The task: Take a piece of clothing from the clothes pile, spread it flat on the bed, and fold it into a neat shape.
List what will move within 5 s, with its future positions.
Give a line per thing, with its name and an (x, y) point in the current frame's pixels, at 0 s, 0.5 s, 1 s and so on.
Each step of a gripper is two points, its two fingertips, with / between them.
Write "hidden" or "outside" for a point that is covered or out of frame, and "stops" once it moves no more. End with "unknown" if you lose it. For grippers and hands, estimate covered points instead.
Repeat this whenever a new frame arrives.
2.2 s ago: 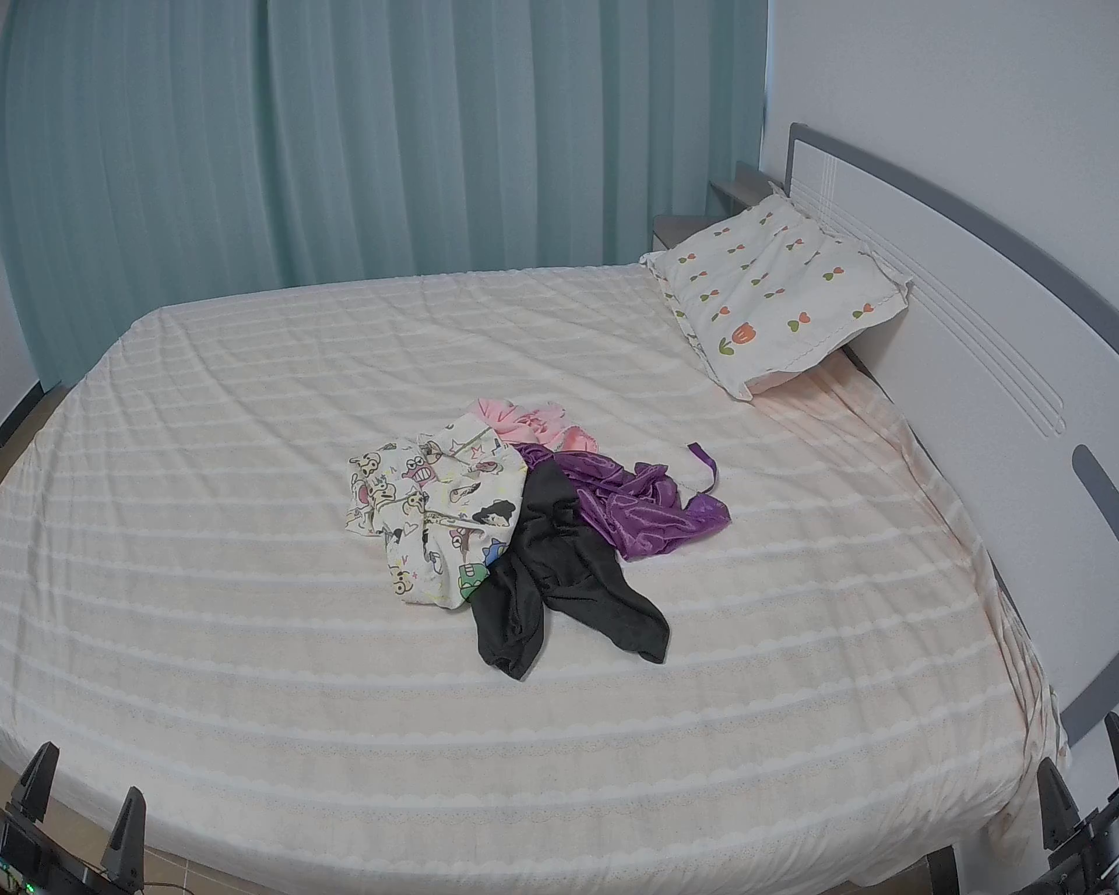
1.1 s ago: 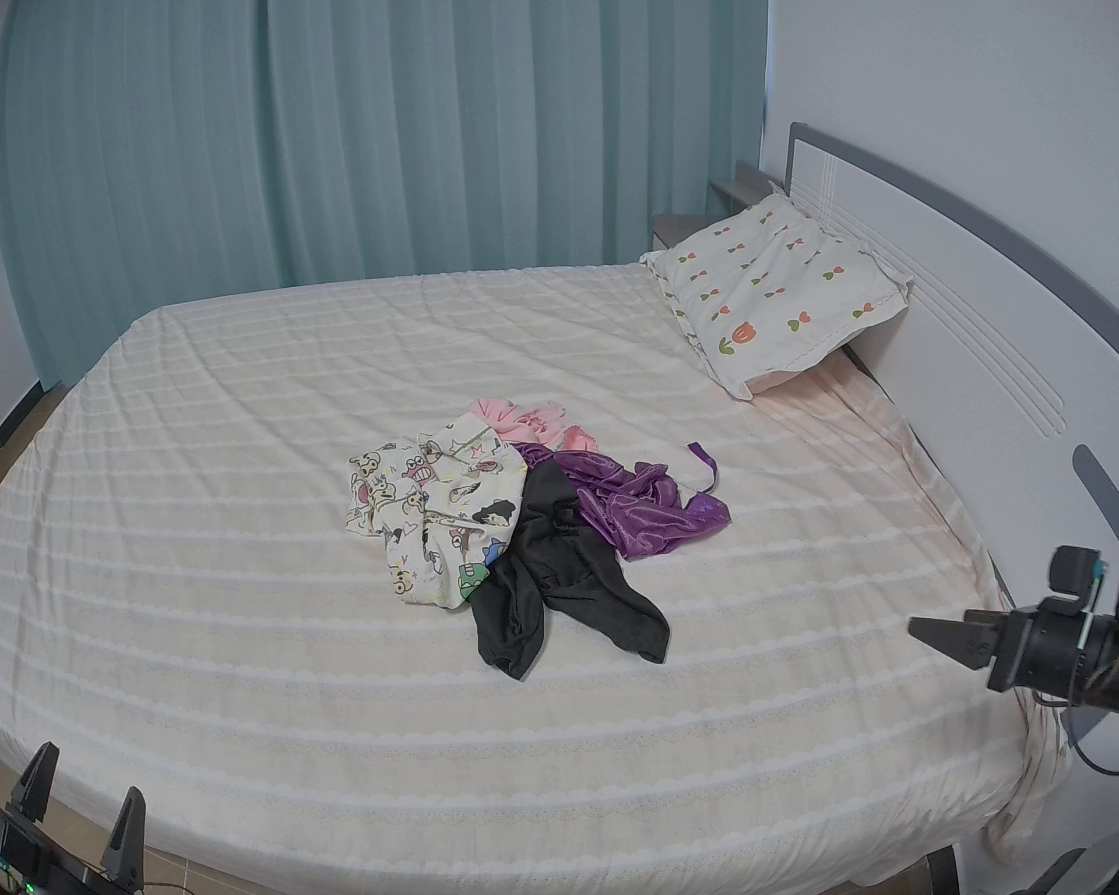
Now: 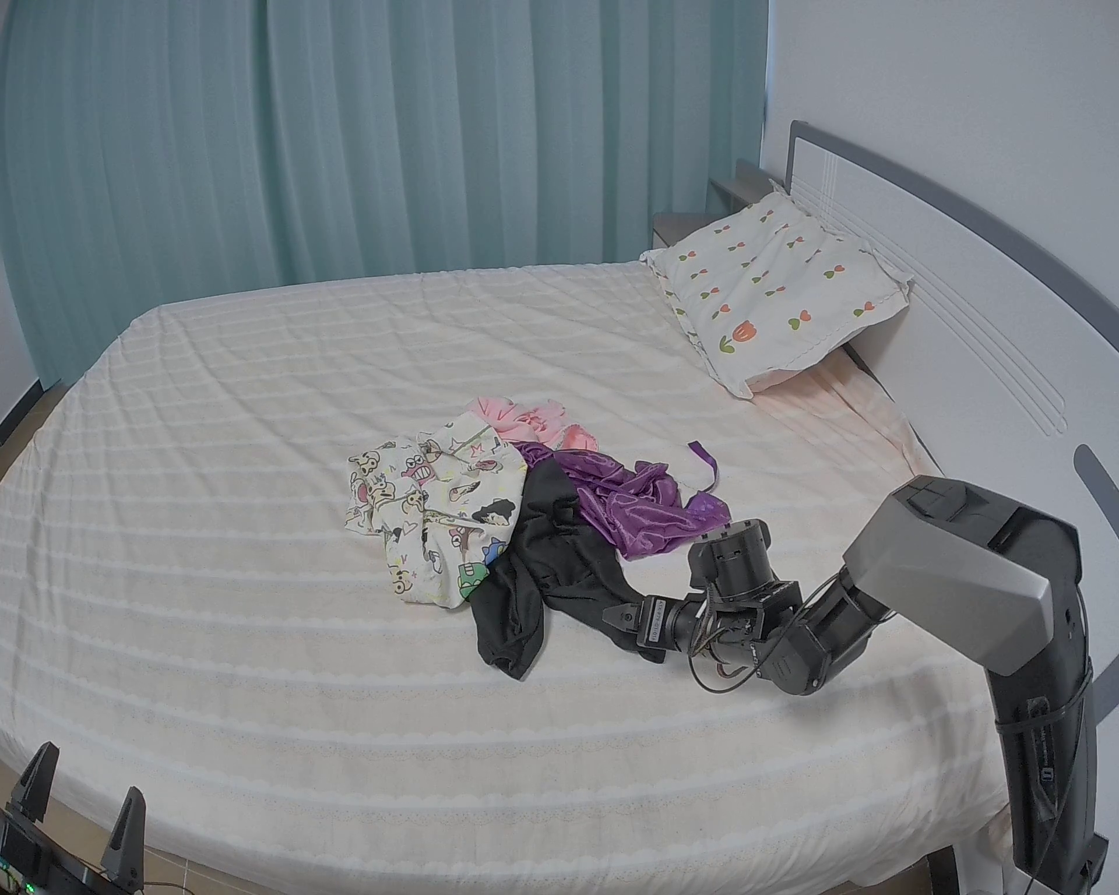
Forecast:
black T-shirt: (553, 570) (553, 570) (555, 578) (578, 595) (600, 610) (600, 612) (600, 613) (599, 615) (598, 615) (599, 610) (601, 595)
robot's left gripper: (54, 746)/(134, 789) (54, 746)/(134, 789) (54, 746)/(134, 789) (54, 746)/(135, 789) (59, 746)/(143, 797) (75, 725)/(148, 787) (173, 693)/(245, 728) (315, 670)/(398, 667) (442, 656)/(524, 645) (474, 652)/(552, 640) (500, 652)/(512, 650)
robot's right gripper: (611, 611)/(680, 624) (599, 614)/(658, 624) (631, 642)/(636, 644) (682, 679)/(685, 681) (734, 698)/(737, 701) (727, 703)/(730, 706) (728, 706)/(730, 709) (723, 715)/(725, 718) (714, 710)/(717, 713) stops

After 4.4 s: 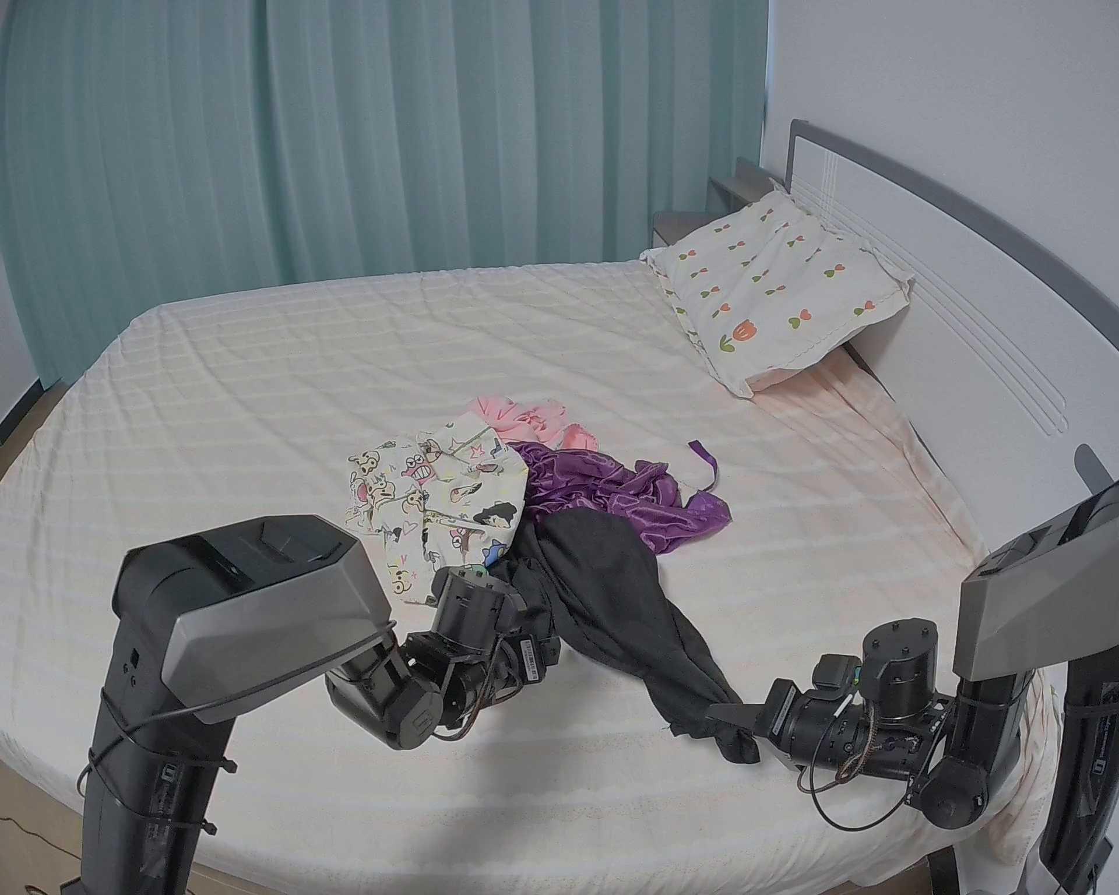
black T-shirt: (598, 614) (601, 598) (603, 583) (608, 579) (610, 608) (605, 640) (605, 641) (605, 640) (604, 635) (619, 637) (639, 648)
robot's left gripper: (473, 653)/(551, 641) (491, 650)/(529, 644) (486, 601)/(491, 598) (399, 456)/(405, 451) (357, 551)/(362, 546) (414, 628)/(420, 624) (434, 643)/(440, 639) (425, 634)/(430, 630) (416, 614)/(421, 609) stops
robot's right gripper: (712, 708)/(714, 711) (711, 707)/(714, 710) (728, 670)/(731, 672) (820, 444)/(820, 448) (842, 561)/(842, 563) (799, 626)/(800, 627) (781, 646)/(783, 647) (783, 642)/(785, 643) (786, 640)/(788, 641) (796, 628)/(798, 629) (800, 625)/(801, 627)

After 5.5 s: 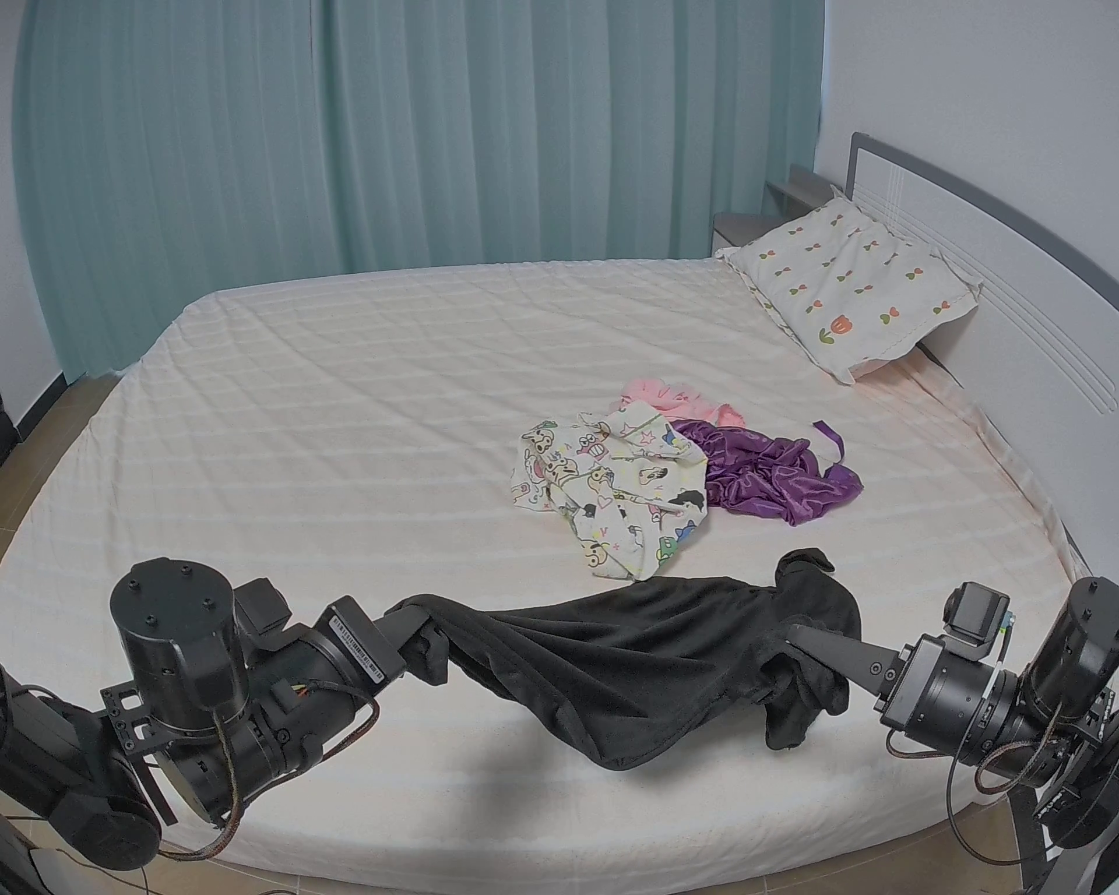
black T-shirt: (654, 659) (666, 670) (673, 680) (675, 689) (674, 681) (659, 664) (633, 644) (622, 605) (610, 566) (596, 569) (583, 603)
robot's left gripper: (417, 616)/(422, 611) (420, 621)/(425, 616) (419, 628)/(424, 623) (421, 633)/(426, 628) (426, 638)/(431, 633) (402, 622)/(408, 618) (332, 577)/(337, 573) (211, 396)/(214, 388) (262, 449)/(267, 442) (297, 519)/(301, 512) (318, 502)/(322, 496)
robot's right gripper: (796, 631)/(797, 632) (794, 634)/(795, 635) (794, 635)/(796, 637) (793, 639)/(795, 640) (793, 639)/(794, 640) (800, 634)/(802, 634) (921, 565)/(918, 565) (1084, 154)/(1079, 162) (873, 189)/(873, 195) (767, 250)/(770, 254) (744, 287)/(747, 290)

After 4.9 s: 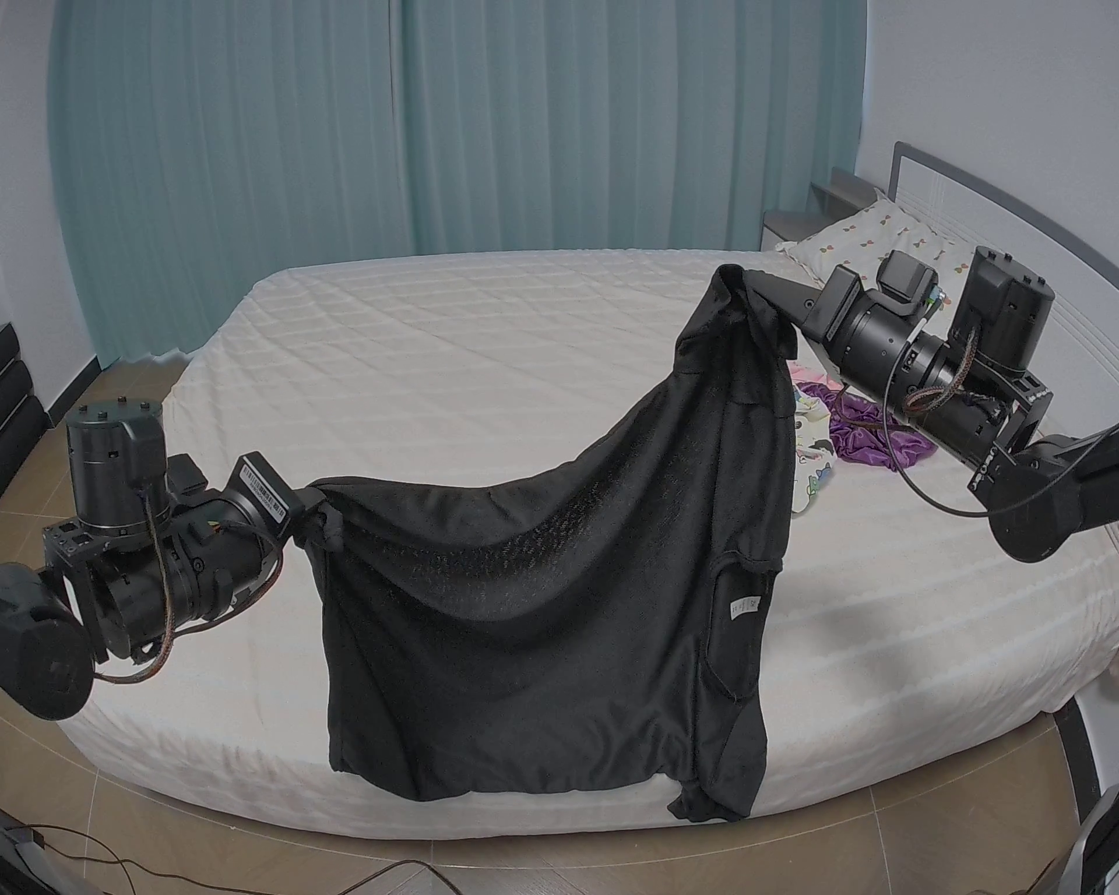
black T-shirt: (584, 593) (577, 643) (567, 675) (558, 707) stops
robot's left gripper: (315, 504)/(318, 498) (336, 504)/(340, 498) (360, 539)/(364, 534) (361, 585)/(399, 528) (333, 590)/(371, 526) (322, 648)/(353, 579) (334, 689)/(363, 619) (333, 691)/(363, 622) (332, 692)/(363, 623) (336, 699)/(368, 631) (338, 706)/(377, 648)
robot's right gripper: (747, 278)/(750, 282) (718, 312)/(721, 316) (686, 348)/(690, 351) (642, 430)/(698, 450) (687, 494)/(748, 512) (700, 636)/(764, 644) (692, 654)/(749, 673) (687, 663)/(744, 681) (721, 677)/(724, 678) (763, 653)/(766, 654) (742, 656)/(788, 672)

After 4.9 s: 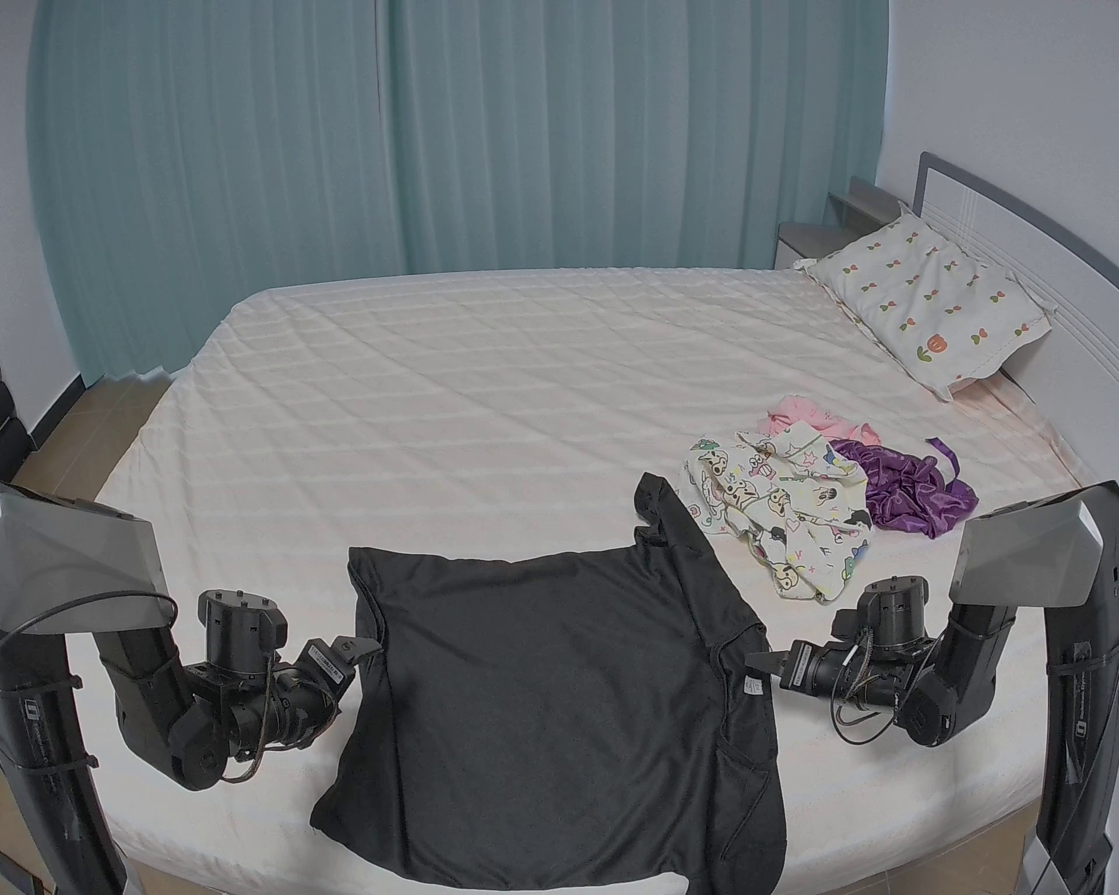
robot's left gripper: (337, 708)/(376, 648) (338, 708)/(378, 652) (338, 715)/(378, 659) (338, 717)/(377, 661) (338, 717)/(377, 661) (338, 717)/(377, 660) (317, 755)/(372, 716) (308, 802)/(377, 783) (306, 841)/(310, 841) (288, 842)/(336, 841) (283, 765)/(349, 738)
robot's right gripper: (751, 656)/(782, 667) (738, 654)/(779, 669) (787, 661)/(789, 662) (832, 619)/(835, 620) (852, 621)/(854, 623) (851, 620)/(875, 637) (821, 623)/(865, 650) (816, 631)/(861, 657) stops

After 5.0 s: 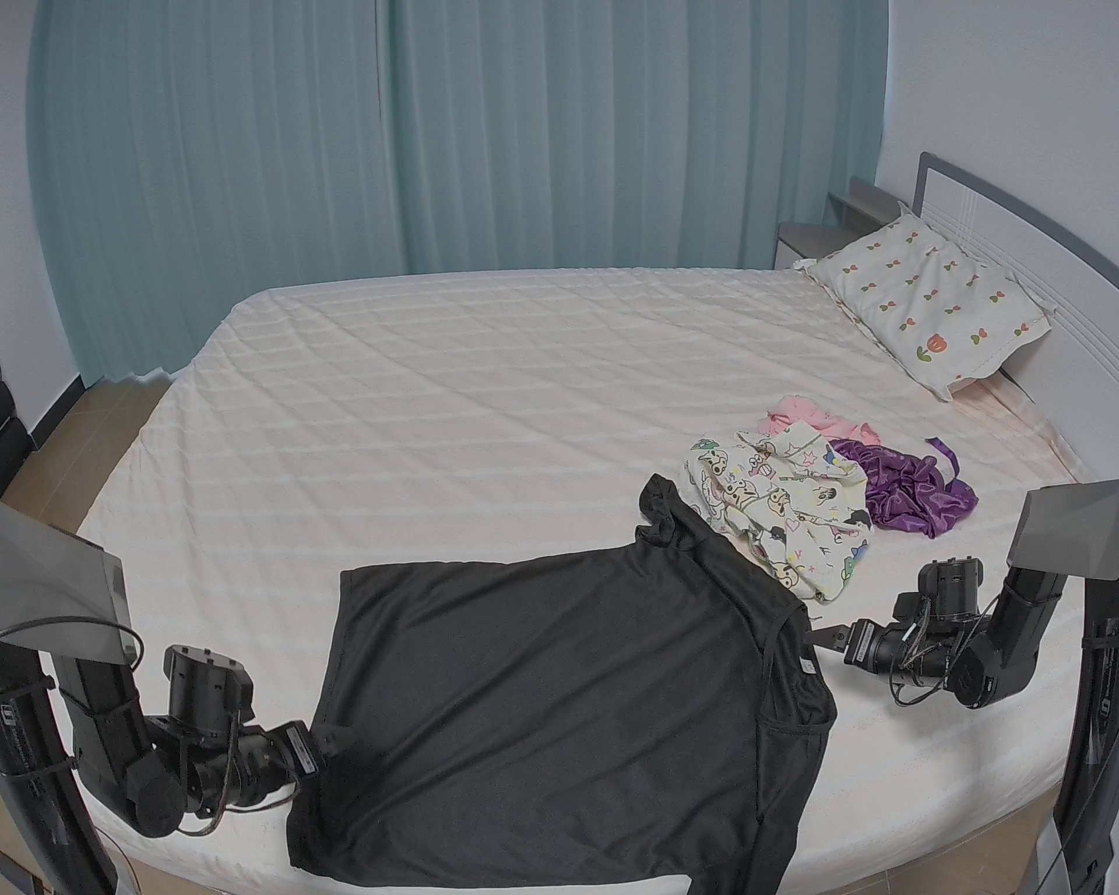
black T-shirt: (566, 717) (566, 717) (566, 717) (566, 717) (566, 717) (559, 710) (555, 703) (549, 698) stops
robot's left gripper: (283, 765)/(349, 738) (308, 648)/(363, 602) (336, 598)/(388, 554) (335, 596)/(384, 553) (342, 599)/(380, 564) (326, 560)/(329, 557) (310, 550)/(313, 547) (293, 545)/(296, 542) (278, 559)/(310, 504) (276, 566)/(306, 506) (272, 581)/(304, 520)
robot's right gripper: (810, 635)/(857, 658) (802, 637)/(849, 659) (787, 648)/(836, 666) (777, 660)/(828, 677) stops

